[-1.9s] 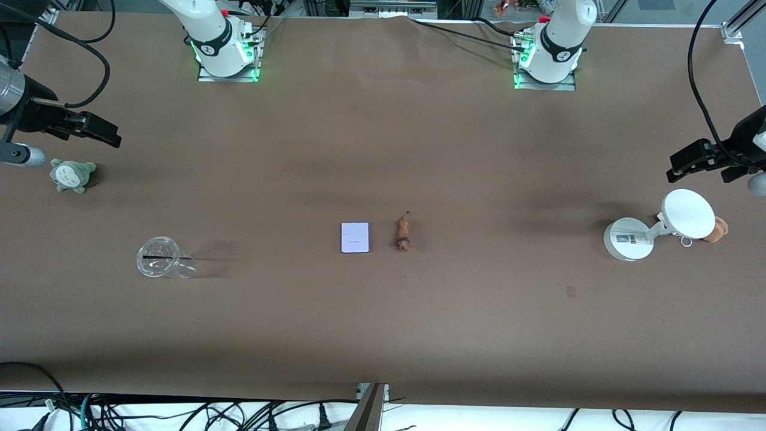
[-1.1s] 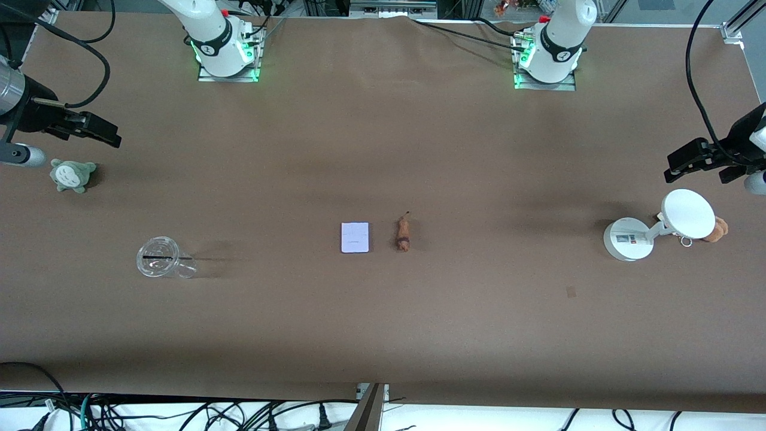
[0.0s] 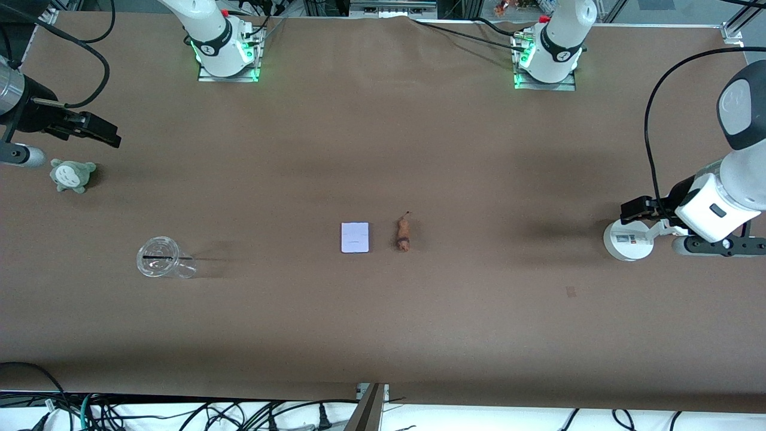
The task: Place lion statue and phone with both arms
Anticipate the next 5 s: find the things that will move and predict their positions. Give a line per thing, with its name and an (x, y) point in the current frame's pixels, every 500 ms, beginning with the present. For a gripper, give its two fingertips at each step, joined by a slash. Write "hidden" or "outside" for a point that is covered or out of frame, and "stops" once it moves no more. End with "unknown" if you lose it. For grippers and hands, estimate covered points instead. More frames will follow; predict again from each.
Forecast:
small brown lion statue: (403, 233) (403, 233) (403, 233) hidden hidden hidden hidden hidden hidden hidden (574, 262)
robot's left gripper: (623, 219)/(667, 221) (611, 219)/(654, 220) (553, 215)/(595, 212) (468, 227)/(506, 221) (406, 231)/(441, 224) (381, 237)/(413, 230) (384, 241)/(412, 236) (398, 246)/(411, 245) (446, 273)/(459, 271) (496, 274)/(509, 273) (555, 275)/(569, 275)
robot's right gripper: (70, 136)/(116, 143) (70, 136)/(116, 143) (74, 141)/(120, 148) (88, 154)/(132, 160) (90, 158)/(134, 162) (93, 163)/(137, 166) (104, 172)/(147, 175) (140, 193)/(182, 193) (200, 222)/(238, 221) (281, 236)/(316, 234) (320, 235)/(352, 235)

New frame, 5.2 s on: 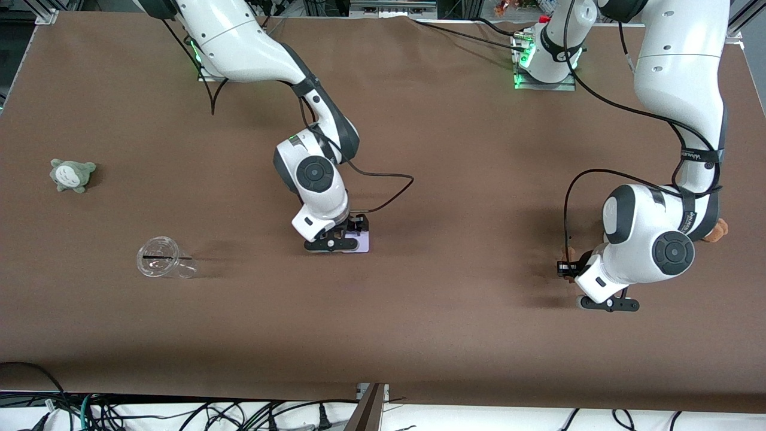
lavender folded phone: (354, 237) (354, 237) (354, 237) (354, 237) (338, 245) (289, 260) (245, 269) (234, 271) (227, 272) stops
robot's left gripper: (560, 272)/(573, 273) (570, 267)/(582, 269) (573, 265)/(586, 266) (568, 264)/(585, 266) (562, 262)/(591, 265) (569, 250)/(605, 255) (599, 220)/(640, 225) (639, 168)/(686, 172) (648, 139)/(697, 140) (641, 140)/(689, 141) (648, 142)/(696, 142)
robot's right gripper: (326, 234)/(357, 233) (337, 235)/(368, 233) (338, 235)/(368, 233) (340, 238)/(370, 236) (334, 246)/(361, 245) (270, 261)/(298, 263) (220, 264)/(248, 268) (212, 270)/(239, 271) (212, 271)/(239, 271) (210, 271)/(242, 271) (207, 276)/(243, 275)

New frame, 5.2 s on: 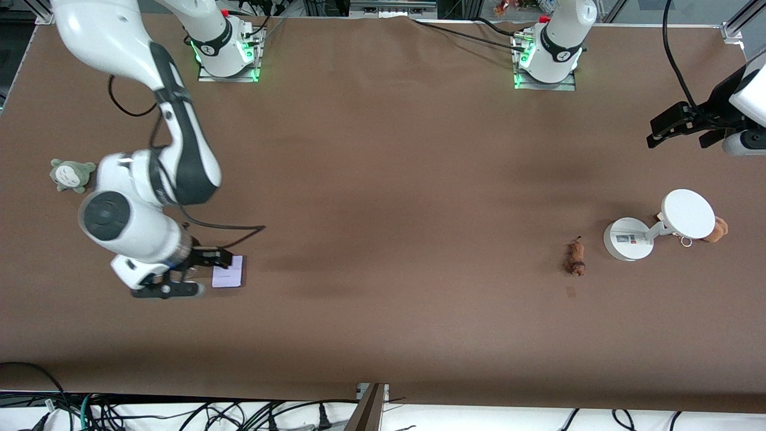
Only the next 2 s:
robot's left gripper: (650, 143)/(698, 143) (654, 149)/(703, 148) (660, 157)/(711, 154) stops
robot's right gripper: (185, 265)/(223, 265) (109, 204)/(154, 207) (54, 145)/(101, 151) (56, 138)/(105, 144) (59, 140)/(107, 146)

